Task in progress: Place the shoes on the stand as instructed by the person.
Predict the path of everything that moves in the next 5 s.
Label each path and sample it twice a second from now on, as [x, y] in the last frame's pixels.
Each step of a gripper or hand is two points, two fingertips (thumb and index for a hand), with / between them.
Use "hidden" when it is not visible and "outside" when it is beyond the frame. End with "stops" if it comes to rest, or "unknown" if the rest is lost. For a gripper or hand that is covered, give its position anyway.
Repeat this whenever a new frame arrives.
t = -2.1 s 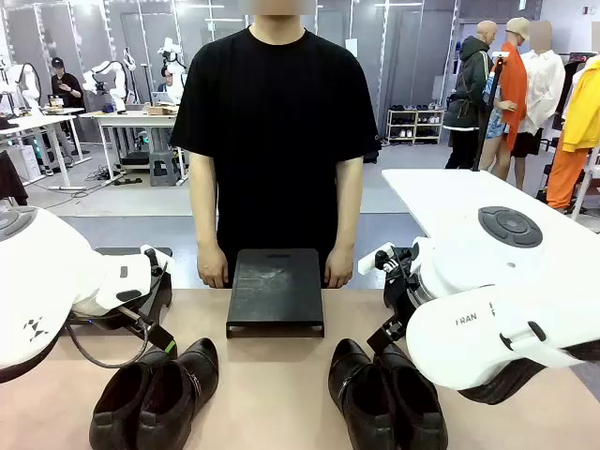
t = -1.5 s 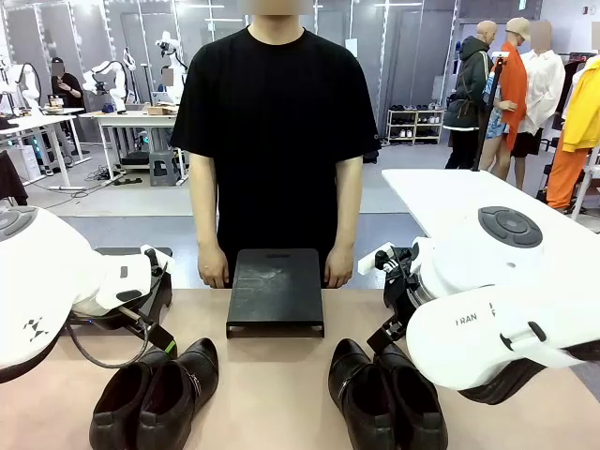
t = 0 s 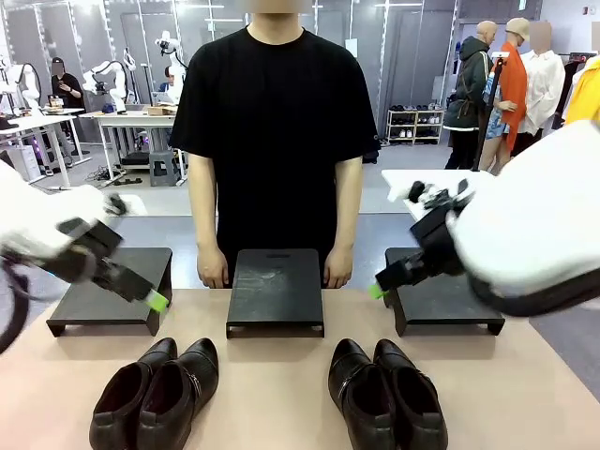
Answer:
hand on the left: [226, 281]/[220, 288] [226, 281]/[220, 288] [227, 280]/[222, 288] [235, 276]/[230, 284] [241, 275]/[235, 283] [235, 283]/[229, 291] [229, 287]/[222, 295] [225, 287]/[217, 296] [239, 282]/[232, 291] [259, 272]/[253, 281] [257, 272]/[251, 282]
hand on the right: [325, 281]/[330, 288] [324, 280]/[329, 288] [325, 279]/[329, 287] [336, 277]/[339, 285] [356, 259]/[361, 268] [379, 204]/[390, 205] [383, 173]/[403, 172] [359, 214]/[386, 228] [364, 210]/[392, 225] [368, 206]/[395, 226] [368, 204]/[395, 225]
robot's left gripper: [165, 310]/[139, 299] [24, 249]/[44, 269] outside outside outside stops
robot's right gripper: [408, 284]/[373, 295] [491, 267]/[481, 250] outside outside outside outside outside outside outside outside/[588, 261] [510, 323]/[469, 308]

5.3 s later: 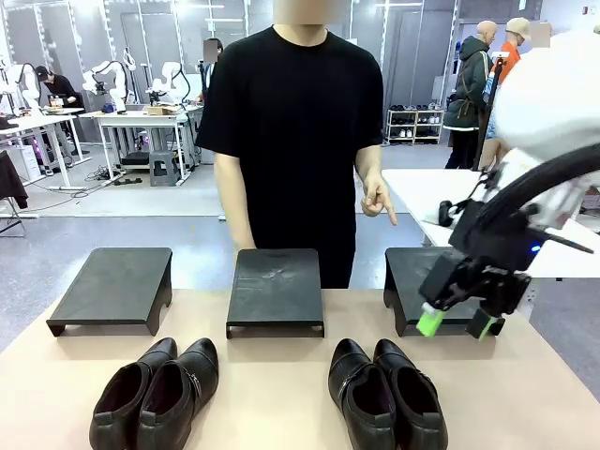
pair of black dress shoes: [388, 399] [388, 399] [388, 399] [388, 399] [388, 399] [388, 399] [395, 391] [430, 347] [458, 313] [459, 301] [461, 286]
hand on the left: [256, 273]/[249, 282] [232, 280]/[227, 288] stops
hand on the right: [368, 203]/[395, 224] [364, 204]/[391, 223] [360, 205]/[387, 223] [360, 205]/[387, 223] [360, 204]/[387, 223] [360, 204]/[387, 223] [360, 203]/[387, 223] [359, 201]/[388, 220] [359, 198]/[387, 218] [356, 197]/[385, 216] [354, 196]/[383, 214]
robot's right gripper: [471, 337]/[425, 331] [439, 352]/[390, 351] [425, 382]/[377, 384] [419, 393]/[370, 396] [395, 406]/[387, 407] [397, 407]/[384, 408] [394, 402]/[390, 402] [435, 340]/[431, 340] [468, 312]/[464, 313] [467, 316]/[463, 317] [471, 292]/[467, 292]

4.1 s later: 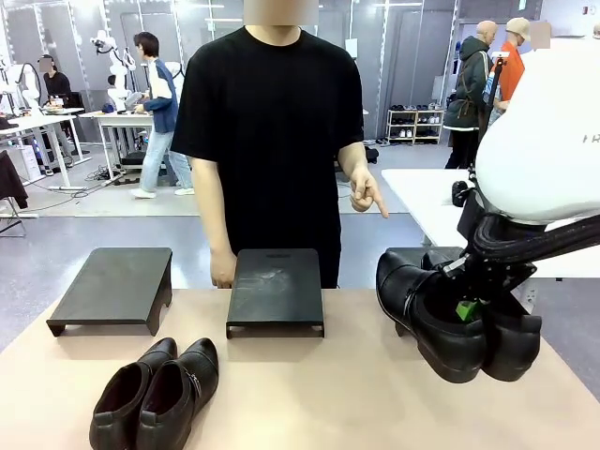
pair of black dress shoes: [457, 314] [460, 298] [462, 283] [445, 267] [436, 261] [436, 266] stops
hand on the right: [358, 198]/[386, 217] [356, 197]/[385, 215] [354, 195]/[383, 213] [353, 195]/[383, 213] [354, 193]/[384, 210] [354, 192]/[385, 208] [354, 193]/[384, 209] [355, 195]/[386, 211] [357, 195]/[387, 211] [355, 202]/[383, 218] [352, 223]/[369, 233]
robot's right gripper: [468, 314]/[463, 315] [467, 317]/[463, 317] [471, 286]/[467, 286] [453, 269]/[450, 270] [444, 263]/[441, 263] [444, 269]/[441, 269] [444, 274]/[441, 274] [445, 270]/[442, 270] [442, 273]/[439, 273] [459, 266]/[424, 266] [459, 264]/[424, 263]

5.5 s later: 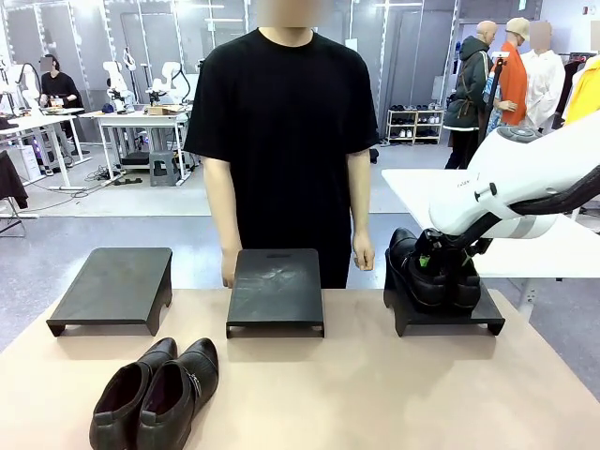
hand on the left: [241, 278]/[233, 288] [243, 277]/[235, 286] [251, 270]/[243, 280] [262, 261]/[255, 271] [265, 258]/[259, 269] [250, 255]/[241, 265] [214, 244]/[200, 255] [177, 234]/[159, 246] [159, 227]/[136, 240] [166, 224]/[142, 239] [174, 220]/[151, 234]
hand on the right: [360, 262]/[367, 269] [358, 269]/[366, 276] [358, 276]/[365, 281] [365, 279]/[371, 284] [365, 279]/[370, 285] [357, 278]/[362, 284] [344, 280]/[348, 286] [330, 281]/[334, 288] [322, 282]/[326, 289] [322, 283]/[327, 289] [336, 284]/[342, 290]
robot's left gripper: outside outside outside outside outside outside outside outside outside outside [23, 290]/outside
robot's right gripper: [459, 264]/[424, 263] [459, 264]/[424, 263] [458, 261]/[423, 260] [483, 251]/[451, 237] [571, 330]/[570, 300] outside stops

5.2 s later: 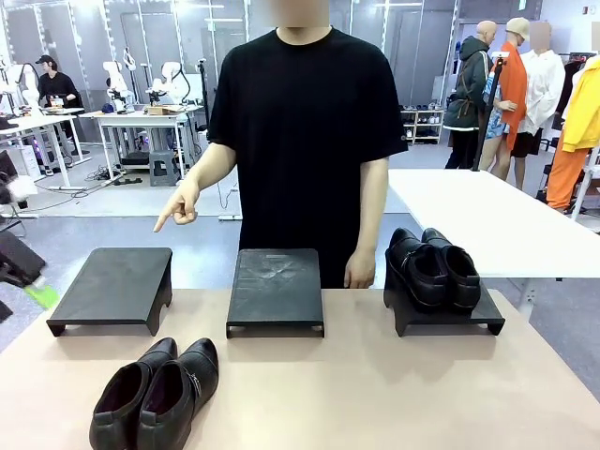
pair of black dress shoes: [155, 398] [155, 398] [155, 398] [155, 398] [155, 398] [155, 398] [154, 398] [149, 388] [116, 363] [64, 325] [41, 309]
hand on the left: [178, 218]/[155, 232] [185, 208]/[160, 219] [191, 205]/[166, 215] [190, 208]/[166, 220] [187, 209]/[164, 222] stops
hand on the right: [346, 284]/[352, 291] [363, 282]/[367, 290] [371, 283]/[376, 291] [358, 281]/[362, 288] [339, 283]/[343, 289] stops
robot's left gripper: [49, 304]/[7, 317] [104, 356]/[52, 359] [146, 369]/[95, 371] [160, 376]/[111, 376] [170, 388]/[121, 387] [167, 399]/[132, 397] [154, 401]/[145, 400] [152, 396]/[148, 396] [120, 355]/[115, 355] [62, 325]/[57, 324] [22, 300]/[18, 299]

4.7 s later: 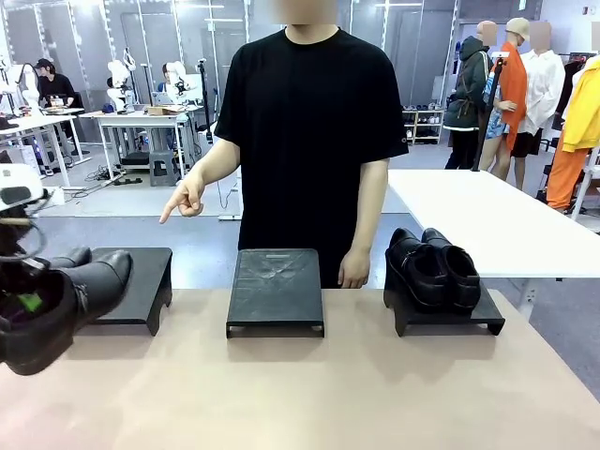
pair of black dress shoes: [43, 308] [40, 310] [46, 298] [76, 267] [97, 257] [101, 258] [107, 262] [111, 266] [113, 267] stops
hand on the left: [184, 210]/[160, 222] [184, 211]/[161, 223] [184, 211]/[161, 224] [184, 208]/[161, 222] [191, 205]/[168, 219] [191, 204]/[166, 215] [191, 203]/[166, 215] [191, 203]/[166, 214] [192, 203]/[167, 214] [192, 204]/[168, 215] [210, 221]/[193, 228]
robot's left gripper: [35, 307]/[30, 306] [22, 305]/[18, 304] [25, 305]/[21, 304] [70, 267]/[67, 267] [93, 257]/[89, 257] [98, 260]/[95, 260] [105, 265]/[102, 265] [109, 268]/[106, 268] [111, 269]/[108, 269] [120, 266]/[95, 266] [121, 265]/[92, 265]

